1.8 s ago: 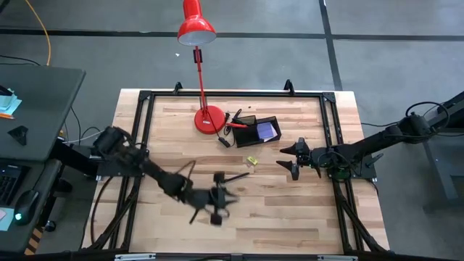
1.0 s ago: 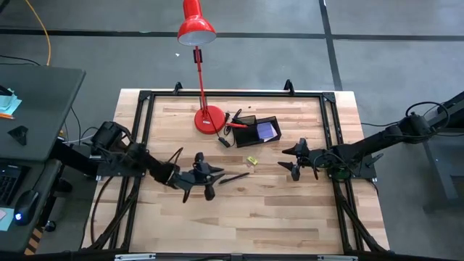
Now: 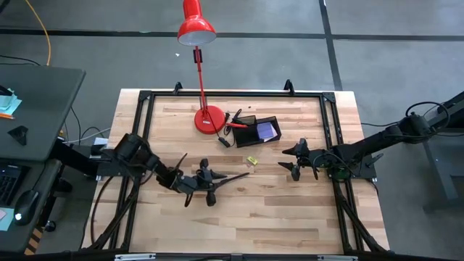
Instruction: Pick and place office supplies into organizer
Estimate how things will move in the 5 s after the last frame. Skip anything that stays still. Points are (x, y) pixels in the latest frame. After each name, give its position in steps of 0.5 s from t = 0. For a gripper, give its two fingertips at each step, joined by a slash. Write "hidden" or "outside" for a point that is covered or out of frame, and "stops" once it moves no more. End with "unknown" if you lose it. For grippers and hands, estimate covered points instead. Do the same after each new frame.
black pen: (234, 178) (234, 178) (234, 178) (234, 178) (233, 175) (236, 173) (238, 177) (239, 184) stops
robot's left gripper: (227, 177)/(228, 181) (227, 173)/(229, 182) (227, 174)/(231, 183) (227, 174)/(231, 181) (229, 176)/(229, 178) (231, 176)/(232, 177) (232, 180)/(233, 181) (234, 186)/(235, 187) stops
robot's right gripper: (278, 162)/(281, 152) (278, 162)/(281, 152) (278, 162)/(281, 152) (278, 162)/(281, 152) (278, 162)/(281, 152) (278, 162)/(281, 152) (278, 162)/(281, 152) (278, 162)/(281, 152) (276, 159)/(279, 151) (275, 152)/(279, 145) (274, 152)/(277, 143)

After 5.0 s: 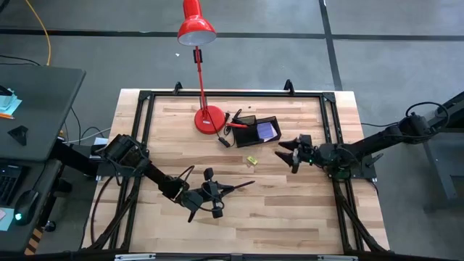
robot's right gripper: (274, 152)/(277, 143) (264, 164)/(266, 152) (247, 178)/(246, 168) (241, 193)/(238, 182) (239, 190)/(237, 179) (239, 192)/(237, 182) (240, 192)/(237, 183) (239, 192)/(237, 183) (239, 192)/(237, 183) (238, 191)/(236, 184) (237, 188)/(237, 187)

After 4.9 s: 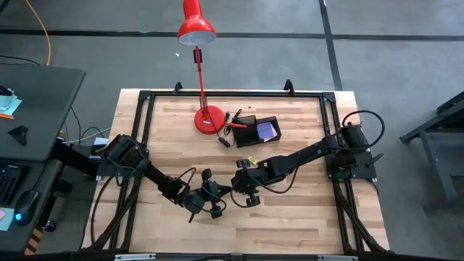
black pen: (236, 186) (237, 183) (238, 180) (234, 176) (230, 174) (225, 179) (223, 185) (220, 183) (221, 185) (222, 186) (224, 182)
robot's left gripper: (231, 187)/(231, 189) (230, 185)/(231, 189) (224, 177)/(227, 183) (220, 181)/(220, 190) (211, 181)/(210, 191) (211, 176)/(212, 186) (215, 178)/(216, 188) (216, 180)/(216, 190) (219, 185)/(219, 192) (219, 187)/(219, 189) (219, 184)/(219, 186)
robot's right gripper: (237, 189)/(236, 186) (239, 185)/(239, 184) (242, 179)/(242, 179) (240, 177)/(240, 176) (232, 174)/(232, 173) (232, 180)/(232, 179) (227, 185)/(227, 184) (225, 183)/(225, 182) (225, 184)/(225, 183) (225, 186)/(225, 185) (229, 182)/(229, 178)

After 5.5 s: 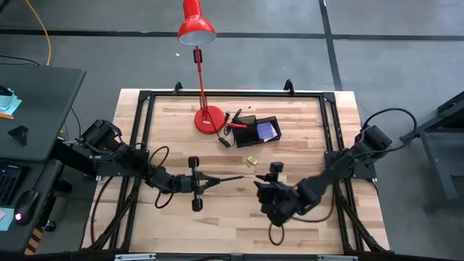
black pen: (227, 179) (220, 164) (217, 158) stops
robot's left gripper: (220, 180)/(220, 181) (227, 153)/(227, 153) (225, 154)/(226, 157) (213, 160)/(212, 163) (209, 159)/(209, 163) stops
robot's right gripper: (254, 180)/(255, 175) (265, 182)/(267, 177) (260, 165)/(263, 161) (236, 178)/(237, 173) (221, 169)/(221, 164) (229, 153)/(229, 149) (223, 161)/(224, 153) (222, 165)/(222, 157) (219, 158)/(220, 152) (222, 168)/(223, 162) (225, 163)/(227, 156)

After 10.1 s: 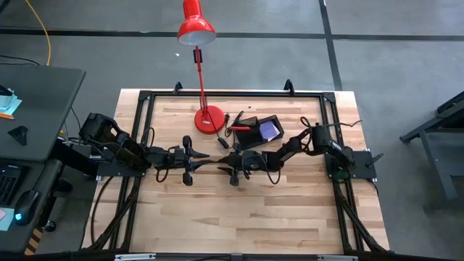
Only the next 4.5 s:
robot's left gripper: (210, 157)/(210, 161) (210, 157)/(210, 161) (211, 158)/(211, 162) (212, 159)/(212, 163) (210, 157)/(210, 161) (202, 143)/(203, 147) (203, 144)/(203, 154) (202, 143)/(204, 159) (204, 146)/(205, 160) (205, 149)/(206, 162)

